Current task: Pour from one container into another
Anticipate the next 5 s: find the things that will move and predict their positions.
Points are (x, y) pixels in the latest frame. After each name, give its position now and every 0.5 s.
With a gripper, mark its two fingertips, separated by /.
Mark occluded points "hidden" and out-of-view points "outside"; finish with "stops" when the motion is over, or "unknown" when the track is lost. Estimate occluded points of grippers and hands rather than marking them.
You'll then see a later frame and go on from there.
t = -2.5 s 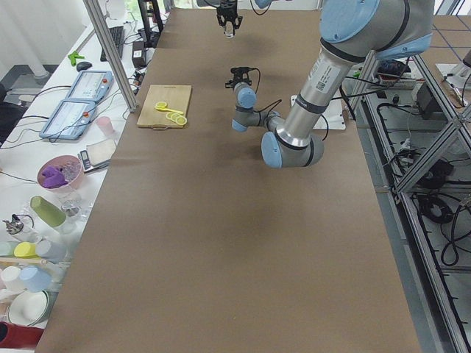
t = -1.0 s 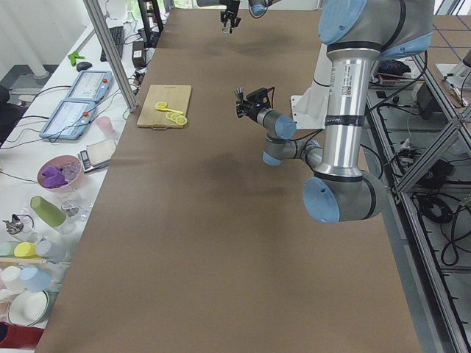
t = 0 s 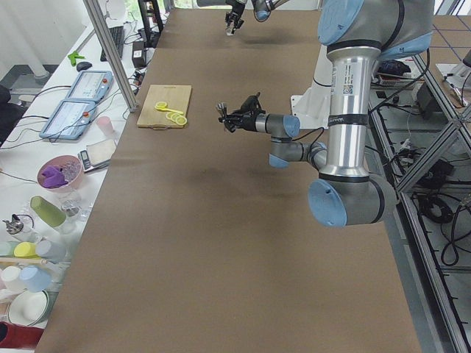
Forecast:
steel jigger: (223, 115) (207, 130) (200, 144) (199, 156) (199, 168) (202, 176) (204, 182) (206, 188) (207, 193) (211, 200) (212, 202)
small clear glass: (230, 29) (232, 28) (231, 32) (231, 35) (232, 37) (233, 39) stops
robot's left gripper: (218, 121)/(221, 118) (205, 134)/(206, 131) (196, 148)/(196, 144) (194, 163)/(193, 160) (195, 175)/(193, 171) (198, 183)/(196, 179) (201, 186)/(199, 182) (201, 192)/(199, 188) (203, 201)/(201, 197) (206, 207)/(205, 203) (208, 207)/(206, 203)
robot's right gripper: (233, 36)/(228, 33) (234, 35)/(230, 32) (233, 39)/(229, 36) (234, 43)/(229, 40) (235, 44)/(230, 42) (236, 45)/(231, 43) (237, 46)/(232, 44) (237, 47)/(232, 44) (237, 47)/(232, 44) (240, 46)/(231, 42) (242, 45)/(233, 41)

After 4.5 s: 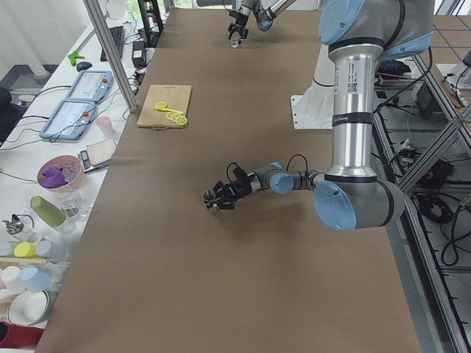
robot's left gripper: (207, 207)/(205, 203) (208, 207)/(206, 203) (210, 208)/(205, 199) (214, 207)/(206, 191) (216, 206)/(207, 189) (218, 195)/(209, 178) (217, 174)/(211, 160) (216, 150)/(214, 139) (218, 130)/(223, 122) (216, 123)/(226, 118) (203, 129)/(218, 122)
robot's right gripper: (240, 46)/(231, 42) (243, 45)/(234, 41) (251, 41)/(242, 38) (258, 37)/(250, 35) (256, 34)/(250, 32) (253, 31)/(250, 29) (249, 28)/(248, 23) (251, 26)/(251, 20) (252, 16)/(252, 10) (252, 9)/(252, 2) (252, 6)/(253, 0)

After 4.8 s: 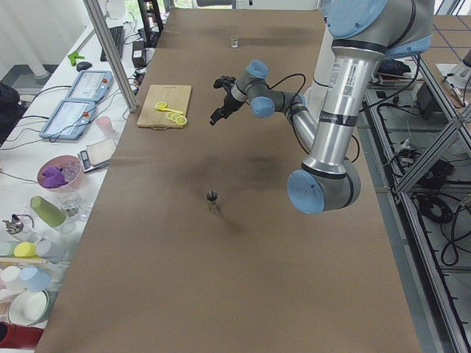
robot's left gripper: (210, 125)/(223, 119) (192, 141)/(208, 134) (188, 184)/(203, 169) (204, 244)/(215, 220) (234, 267)/(238, 240) (245, 272)/(246, 243) stops

